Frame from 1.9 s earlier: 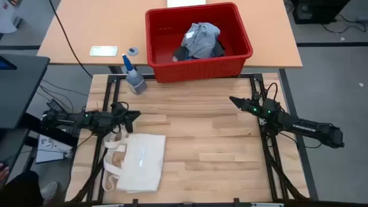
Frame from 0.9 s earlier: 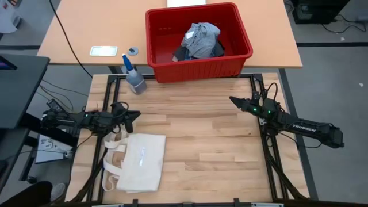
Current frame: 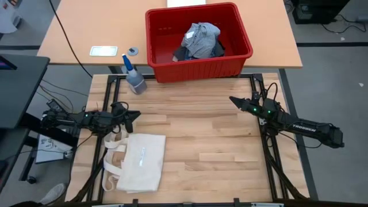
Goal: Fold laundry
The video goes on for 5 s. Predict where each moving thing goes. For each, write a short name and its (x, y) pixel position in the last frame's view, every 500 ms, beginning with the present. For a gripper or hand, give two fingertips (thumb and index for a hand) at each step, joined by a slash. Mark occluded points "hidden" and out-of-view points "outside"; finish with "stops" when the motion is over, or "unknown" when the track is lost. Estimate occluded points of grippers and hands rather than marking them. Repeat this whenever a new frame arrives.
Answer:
hand on the right: outside outside outside outside outside outside outside outside (220, 184)/(231, 179) (217, 181)/(230, 175) (214, 177)/(229, 172)
robot's left gripper: (140, 112)/(140, 113) (140, 112)/(140, 113) (140, 112)/(140, 113) (139, 107)/(140, 108) (134, 97)/(134, 97) (127, 87)/(127, 87) (142, 88)/(143, 88) (154, 71)/(155, 72) (161, 59)/(162, 59) (160, 55)/(162, 55) (159, 52)/(160, 53)
robot's right gripper: (229, 97)/(230, 97) (229, 97)/(230, 97) (229, 97)/(230, 97) (229, 97)/(230, 96) (243, 81)/(240, 83) (246, 76)/(242, 78) (225, 55)/(227, 57) (204, 32)/(212, 31) (206, 29)/(215, 28) (211, 34)/(220, 36) (205, 37)/(215, 39)

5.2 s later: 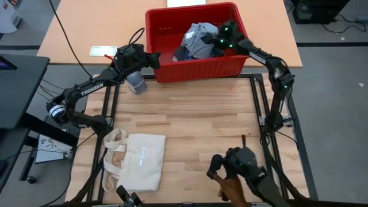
light grey folded underwear: (201, 41) (198, 40) (197, 40) (205, 40) (202, 42) (204, 44) (205, 45) (203, 43) (208, 48) (214, 89) (226, 107)
hand on the right: (213, 175)/(228, 171) (218, 174)/(230, 170) (223, 173)/(233, 170) (234, 172)/(244, 169) (236, 182)/(246, 178) (236, 187)/(247, 182) (234, 190)/(246, 184) (237, 188)/(246, 183) (253, 198)/(262, 193) outside outside
robot's left gripper: (159, 52)/(160, 53) (159, 52)/(160, 53) (159, 53)/(161, 53) (160, 53)/(161, 54) (160, 53)/(161, 54) (162, 56)/(164, 56) (163, 55)/(164, 56) (162, 50)/(164, 50) (161, 51)/(162, 51) (156, 61)/(158, 62) (155, 65)/(156, 66)
robot's right gripper: (199, 39)/(208, 42) (199, 38)/(204, 40) (201, 34)/(202, 35) (211, 37)/(212, 38) (206, 40)/(208, 44) (211, 41)/(213, 44) (208, 43)/(213, 43) (208, 35)/(208, 35) (212, 43)/(212, 43) (217, 85)/(217, 85) (223, 98)/(223, 98)

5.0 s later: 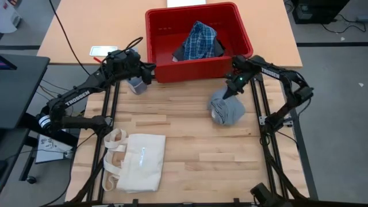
hand on the left: outside outside outside outside outside outside (173, 181)/(166, 171) (175, 182)/(167, 173) (181, 187)/(173, 177) (185, 188)/(178, 179) (182, 186)/(175, 177)
hand on the right: outside outside outside outside outside outside (216, 171)/(227, 164) (216, 168)/(227, 162) (226, 169)/(239, 164) (230, 171)/(242, 165) (225, 173)/(237, 168)
robot's left gripper: (155, 65)/(156, 66) (156, 67)/(157, 69) (156, 67)/(157, 68) (156, 67)/(157, 68) (163, 61)/(164, 62) (180, 43)/(182, 44) (182, 40)/(184, 41) (181, 38)/(182, 39) (187, 43)/(189, 44) (188, 39)/(193, 43) (185, 42)/(190, 46)
robot's right gripper: (223, 98)/(223, 98) (230, 95)/(231, 95) (231, 92)/(238, 92) (229, 75)/(236, 76) (213, 42)/(220, 40) (212, 44)/(219, 41) (205, 48)/(210, 42) (196, 36)/(202, 31) (207, 32)/(214, 27) (209, 37)/(215, 36) (204, 40)/(210, 42)

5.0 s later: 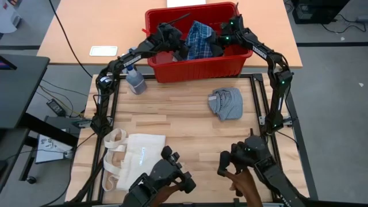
blue plaid boxer shorts: (199, 43) (200, 43) (200, 43) (200, 40) (203, 34) (215, 59) (221, 82) (223, 101) stops
hand on the left: (182, 186)/(175, 177) (181, 186)/(175, 177) (180, 187)/(174, 178) (176, 188)/(170, 179) (158, 189)/(151, 179) (151, 194)/(144, 185) (152, 197)/(145, 187) (153, 199)/(146, 189) (155, 200)/(149, 190) (166, 198)/(160, 188) (175, 185)/(169, 177)
hand on the right: (225, 173)/(237, 168) (219, 170)/(233, 166) (216, 168)/(229, 165) (223, 168)/(233, 164) (238, 172)/(248, 168) (262, 199)/(273, 194) outside outside outside outside (235, 175)/(247, 169)
robot's left gripper: (185, 42)/(190, 46) (185, 40)/(190, 44) (185, 40)/(191, 44) (182, 35)/(188, 40) (167, 26)/(173, 31) (163, 26)/(169, 31) (164, 27)/(170, 32) (166, 28)/(172, 34) (167, 29)/(173, 35) (180, 31)/(185, 37) (183, 40)/(187, 43)
robot's right gripper: (204, 40)/(210, 42) (199, 42)/(207, 45) (201, 44)/(208, 48) (203, 43)/(204, 43) (205, 25)/(205, 25) (218, 52)/(219, 52) (223, 83)/(223, 83) (225, 99)/(227, 100) (233, 95)/(241, 97) (232, 48)/(239, 48) (208, 24)/(215, 23)

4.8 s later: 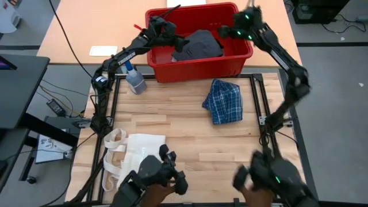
hand on the right: (241, 188)/(254, 182) (224, 156)/(237, 150) (228, 161)/(241, 154) (233, 165)/(245, 158) (230, 166)/(242, 159) (223, 170)/(236, 162) (219, 175)/(231, 166) (221, 172)/(233, 164) (212, 172)/(226, 165) (209, 170)/(221, 165) (207, 171)/(219, 166)
robot's left gripper: (184, 38)/(188, 41) (183, 46)/(187, 49) (181, 56)/(185, 59) (179, 59)/(184, 61) (179, 59)/(183, 62) (179, 59)/(183, 62) (179, 59)/(183, 62) (179, 59)/(184, 61) stops
robot's right gripper: (215, 29)/(222, 28) (204, 31)/(210, 29) (209, 45)/(216, 43) (216, 44)/(224, 42) (213, 50)/(221, 48) (202, 53)/(207, 53) (196, 45)/(200, 47) (199, 48)/(205, 49) (195, 49)/(200, 50) (191, 43)/(195, 48) (189, 49)/(195, 51)

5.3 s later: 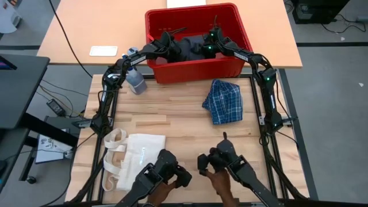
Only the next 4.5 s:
dark grey folded garment: (191, 50) (193, 44) (195, 36) (212, 64) (216, 90) (219, 95) (222, 100) (224, 103) stops
hand on the left: (176, 183)/(168, 175) (161, 182)/(152, 174) (142, 181)/(132, 173) (139, 189)/(129, 181) (143, 195)/(133, 186) (144, 198)/(135, 189) (145, 202)/(136, 193) (150, 201)/(142, 191) (154, 194)/(147, 185) (158, 187)/(151, 179)
hand on the right: (206, 173)/(218, 167) (222, 175)/(232, 170) (239, 181)/(249, 175) outside outside outside outside outside outside outside
robot's left gripper: (181, 56)/(185, 59) (171, 42)/(175, 45) (157, 26)/(162, 28) (155, 24)/(160, 27) (159, 26)/(164, 30) (160, 28)/(165, 32) (160, 30)/(165, 34) (167, 25)/(171, 29) (176, 33)/(179, 36) (174, 31)/(177, 34)
robot's right gripper: (190, 50)/(195, 51) (195, 44)/(196, 44) (203, 27)/(204, 27) (222, 55)/(222, 54) (226, 80)/(226, 80) (232, 97)/(233, 98) (234, 96)/(238, 98) (252, 73)/(259, 75) (244, 65)/(252, 67) (222, 22)/(227, 21)

